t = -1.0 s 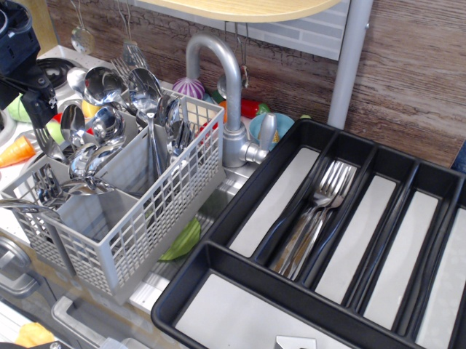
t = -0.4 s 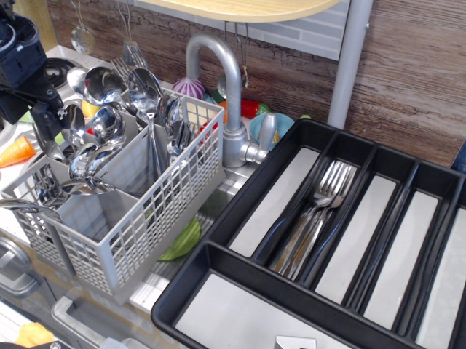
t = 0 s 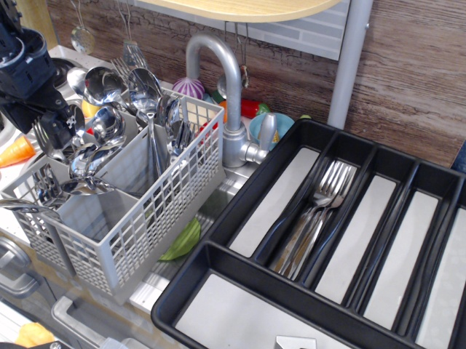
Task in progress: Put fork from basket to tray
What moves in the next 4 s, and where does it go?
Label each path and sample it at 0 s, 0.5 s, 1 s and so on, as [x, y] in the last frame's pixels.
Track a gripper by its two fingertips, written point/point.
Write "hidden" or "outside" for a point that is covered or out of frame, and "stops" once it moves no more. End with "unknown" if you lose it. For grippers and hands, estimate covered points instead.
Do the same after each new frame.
silver fork: [76, 173] [76, 173] [78, 174] [50, 124] [27, 83] [54, 51] [127, 57] [201, 104] [251, 160]
black robot gripper: [26, 134]/[59, 148] [37, 140]/[50, 147] [43, 143]/[48, 144] [17, 86]/[23, 87] [0, 39]/[3, 41] [21, 0]/[26, 0] [95, 0]/[100, 0] [176, 56]/[182, 59] [240, 120]/[245, 122]

